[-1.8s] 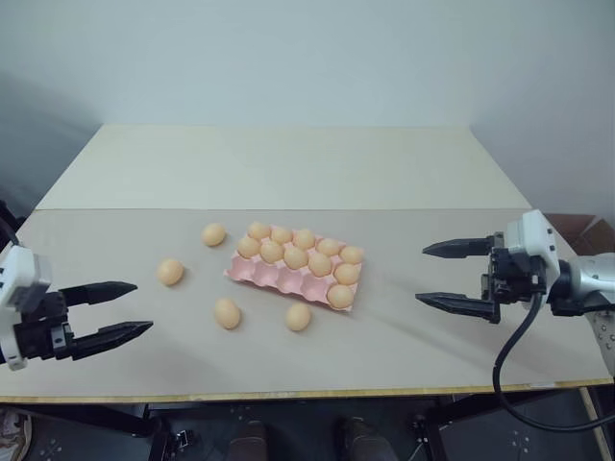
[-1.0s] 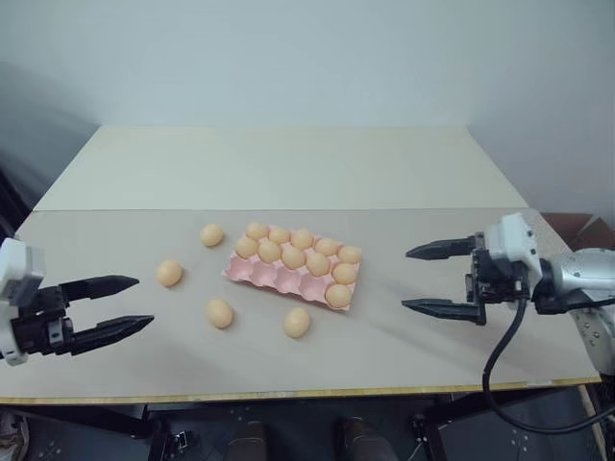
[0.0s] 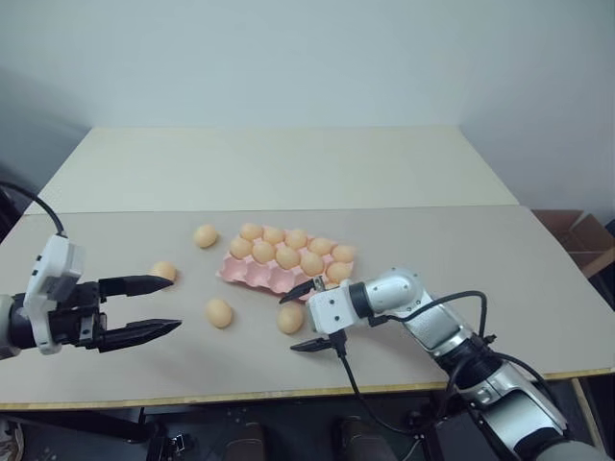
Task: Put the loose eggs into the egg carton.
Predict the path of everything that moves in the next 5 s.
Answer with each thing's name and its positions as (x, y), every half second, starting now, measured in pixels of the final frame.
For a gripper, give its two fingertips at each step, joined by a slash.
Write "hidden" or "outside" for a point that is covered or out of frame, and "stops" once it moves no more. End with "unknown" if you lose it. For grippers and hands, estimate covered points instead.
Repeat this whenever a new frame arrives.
brown egg: (290, 318) (284, 325) (297, 294) (304, 283) stops
brown egg: (219, 313) (214, 314) (214, 315) (215, 314) (214, 315) (214, 315) (216, 314) (217, 304) (249, 280) (279, 275) (277, 278)
left gripper: (174, 282)/(183, 322) (175, 283)/(184, 324) (178, 279)/(187, 320) (174, 278)/(183, 317) (159, 284)/(169, 320) (175, 290)/(184, 325) (214, 296)/(221, 330) (228, 290)/(234, 319) (260, 268)/(267, 293) (281, 246)/(292, 280) (214, 241)/(232, 279)
right gripper: (279, 303)/(290, 348) (275, 312)/(282, 338) (290, 270)/(290, 307) (332, 243)/(329, 287) (395, 248)/(394, 295) (419, 255)/(419, 304) (415, 253)/(415, 303) (413, 251)/(412, 301) (411, 245)/(408, 294) (409, 244)/(404, 293) (408, 244)/(403, 293)

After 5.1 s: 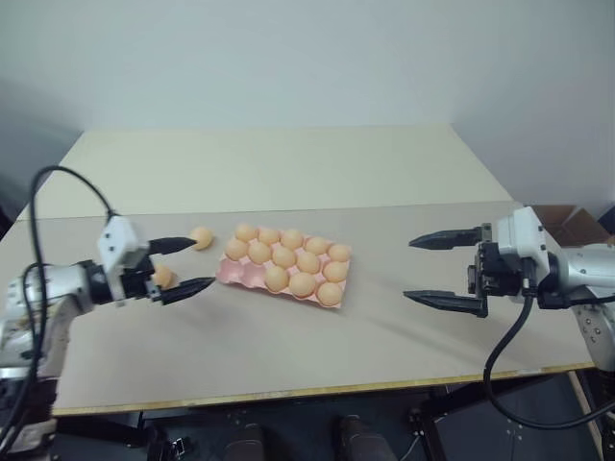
brown egg: (160, 277) (166, 274) (163, 273) (160, 273) (213, 251) (248, 269) (258, 274) stops
left gripper: (197, 241)/(216, 279) (116, 273)/(144, 305) (136, 268)/(161, 291) (156, 264)/(177, 276) (215, 239)/(233, 257) (245, 237)/(262, 265) (167, 249)/(187, 283) (125, 255)/(151, 288) (159, 221)/(191, 239) (190, 228)/(218, 241) (188, 226)/(207, 237)

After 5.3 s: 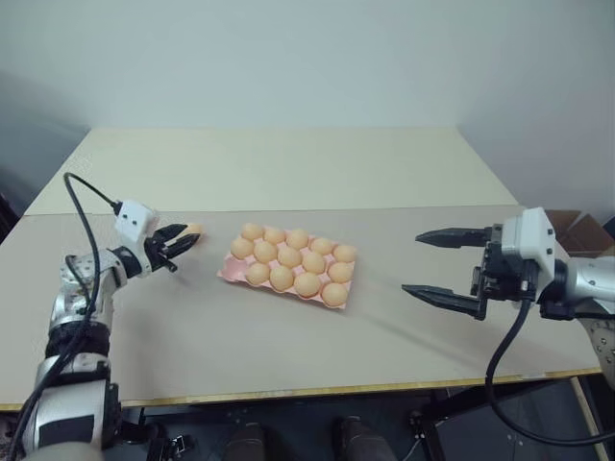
brown egg: (192, 233) (202, 232) (201, 232) (200, 233) (204, 236) stops
left gripper: (187, 226)/(201, 234) (143, 231)/(168, 243) (123, 229)/(158, 245) (143, 223)/(176, 240) (172, 219)/(203, 235) (192, 224)/(218, 237) (193, 236)/(209, 245) (183, 239)/(195, 245) (177, 237)/(197, 247) (188, 231)/(213, 241) (199, 226)/(229, 236)

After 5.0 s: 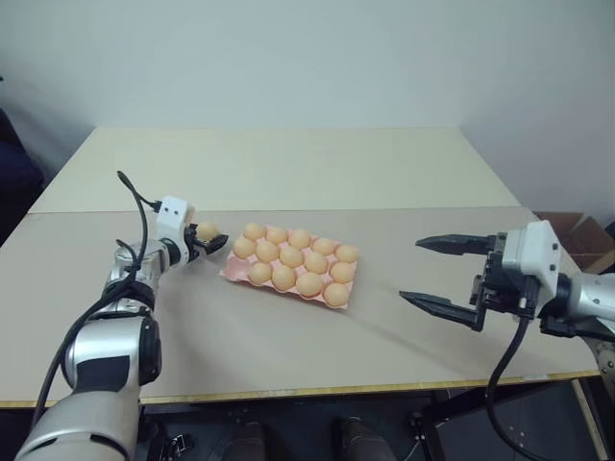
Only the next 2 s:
brown egg: (207, 233) (205, 232) (205, 230) (220, 240) (225, 264)
left gripper: (199, 226)/(229, 236) (199, 228)/(219, 232) (201, 223)/(220, 232) (222, 229)/(236, 248) (230, 242)/(238, 266)

